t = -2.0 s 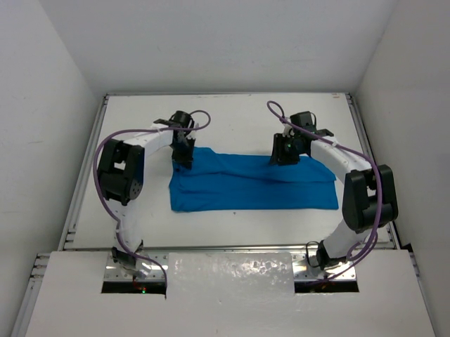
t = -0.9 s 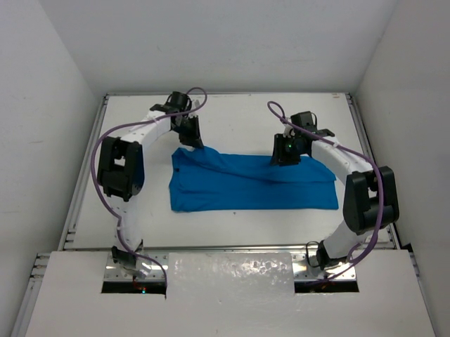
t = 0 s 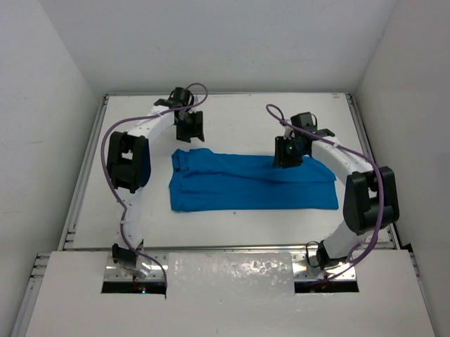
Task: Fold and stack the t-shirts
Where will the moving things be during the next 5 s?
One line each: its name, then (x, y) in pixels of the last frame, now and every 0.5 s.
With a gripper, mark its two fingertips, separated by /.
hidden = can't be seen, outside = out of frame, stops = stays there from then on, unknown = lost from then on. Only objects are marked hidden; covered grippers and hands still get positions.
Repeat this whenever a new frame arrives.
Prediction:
robot's left gripper: (191, 141)/(204, 140) (196, 154)/(203, 153) (199, 155)/(200, 155) (192, 189)/(201, 190) (199, 159)/(211, 161) (202, 163)/(211, 164) (209, 167)/(210, 167) (214, 182)/(216, 182) (201, 185)/(212, 188) (177, 166)/(187, 166) (180, 159)/(190, 158)
robot's right gripper: (274, 167)/(282, 167) (275, 166)/(283, 166) (276, 166)/(284, 166) (275, 167)/(283, 167) (277, 170)/(285, 170) (279, 172)/(287, 172) (279, 172)/(287, 172) (280, 173)/(288, 172) (279, 172)/(287, 172) (299, 172)/(308, 174) (310, 182)/(319, 185)

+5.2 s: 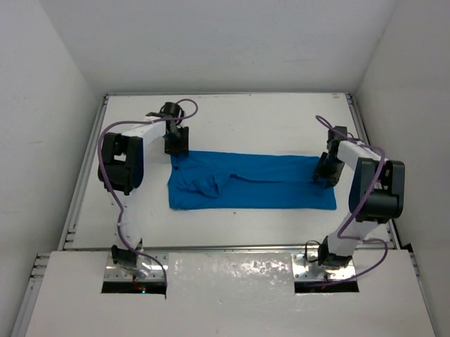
robot's left gripper: (177, 156)/(187, 155) (187, 163)/(198, 163) (195, 180)/(205, 180) (194, 185)/(196, 185) (188, 184)/(198, 185) (191, 184)/(197, 184) (192, 189)/(193, 189) (186, 193)/(190, 194) (189, 179)/(197, 179) (192, 195)/(199, 195) (185, 191)/(194, 191)
robot's right gripper: (316, 184)/(324, 187) (292, 171)/(301, 173) (247, 167)/(257, 166) (227, 173)/(237, 174) (221, 173)/(232, 176) (223, 180)/(234, 182) (228, 184)/(231, 185) (233, 191)/(235, 191) (231, 183)/(237, 184) (224, 188)/(230, 189) (226, 180)/(235, 182)

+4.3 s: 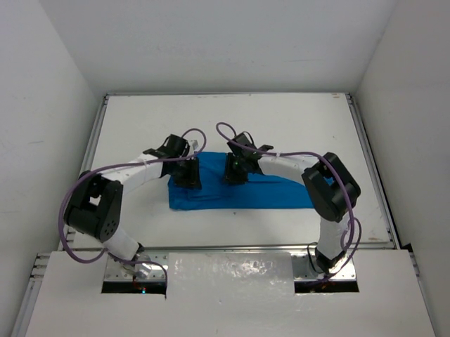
blue t-shirt: (249, 180) (249, 180) (249, 180) (249, 180) (248, 177) (248, 169) (248, 167) (248, 167) (250, 167) (252, 163) (245, 166)
robot's left gripper: (195, 188)/(202, 188) (188, 197)/(196, 197) (172, 159)/(183, 157) (171, 162)/(184, 160) (179, 156)/(180, 156) (185, 128)/(199, 125) (170, 126)/(188, 123) (173, 159)/(190, 153) (178, 157)/(187, 154) (184, 142)/(186, 142) (178, 121)/(198, 118)
robot's right gripper: (223, 183)/(228, 184) (225, 187)/(231, 188) (242, 167)/(255, 171) (301, 160)/(317, 166) (312, 169)/(329, 175) (306, 170)/(322, 177) (307, 161)/(323, 164) (312, 150)/(328, 150) (311, 169)/(326, 170) (313, 174)/(327, 177) (285, 200)/(300, 202)

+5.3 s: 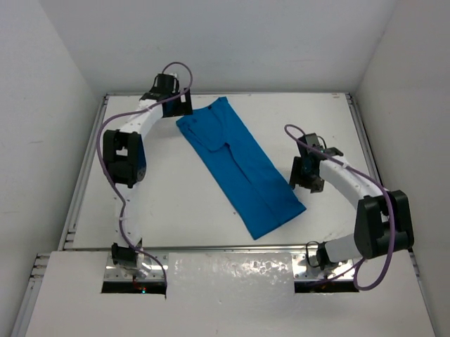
blue t-shirt: (240, 168) (240, 168) (240, 168) (239, 167) (241, 168) (240, 168) (234, 171) (226, 176) (226, 176) (227, 171) (228, 169)
robot's left gripper: (170, 115)/(191, 113) (188, 124)/(208, 121) (188, 130)/(208, 127) (189, 124)/(208, 122) (189, 126)/(208, 124) (191, 125)/(210, 123) (189, 110)/(209, 107) (183, 125)/(201, 121) (187, 126)/(203, 123) (196, 117)/(210, 113) (200, 109)/(214, 105)
robot's right gripper: (295, 188)/(311, 191) (278, 194)/(293, 192) (285, 204)/(300, 201) (272, 190)/(289, 184) (272, 188)/(289, 181) (267, 203)/(282, 197) (249, 206)/(265, 202) (233, 217)/(251, 213) (229, 194)/(248, 190) (239, 184)/(259, 180) (250, 183)/(270, 179)

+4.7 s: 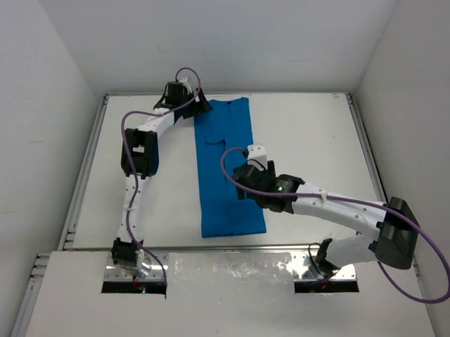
blue t-shirt: (228, 169) (228, 169) (228, 169) (228, 169) (228, 169) (228, 169) (228, 169) (228, 169) (228, 169) (227, 165) (226, 154)
robot's left gripper: (199, 113)/(213, 109) (193, 115)/(209, 110) (179, 174)/(195, 170) (186, 206)/(201, 201) (189, 224)/(205, 218) (192, 229)/(209, 223) (200, 228)/(205, 226) (204, 225)/(205, 224) (204, 221)/(205, 221) (202, 223)/(203, 222) (197, 169)/(198, 168)
robot's right gripper: (243, 186)/(263, 182) (253, 183)/(273, 180) (266, 219)/(279, 219) (262, 228)/(275, 229) (256, 225)/(270, 226) (256, 225)/(268, 227) (263, 228)/(268, 229) (261, 229)/(261, 229) (266, 225)/(267, 225) (268, 224)/(268, 224) (253, 178)/(253, 178)

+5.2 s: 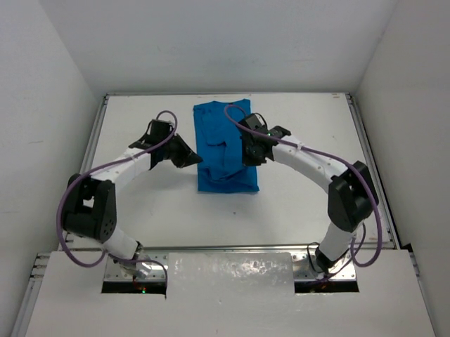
robot's left gripper: (201, 160)/(202, 159) (202, 151)/(203, 150) (197, 142)/(198, 141) (201, 140)/(201, 138) (198, 140)/(203, 131) (195, 123)/(201, 116) (199, 137)/(207, 133) (200, 135)/(202, 133) (196, 120)/(202, 117) (197, 134)/(204, 132) (199, 133)/(205, 132)
robot's right gripper: (248, 164)/(248, 164) (254, 150)/(255, 150) (251, 141)/(251, 141) (251, 132)/(252, 132) (249, 136)/(257, 138) (249, 128)/(258, 130) (246, 134)/(254, 135) (247, 135)/(251, 136) (247, 133)/(250, 134) stops

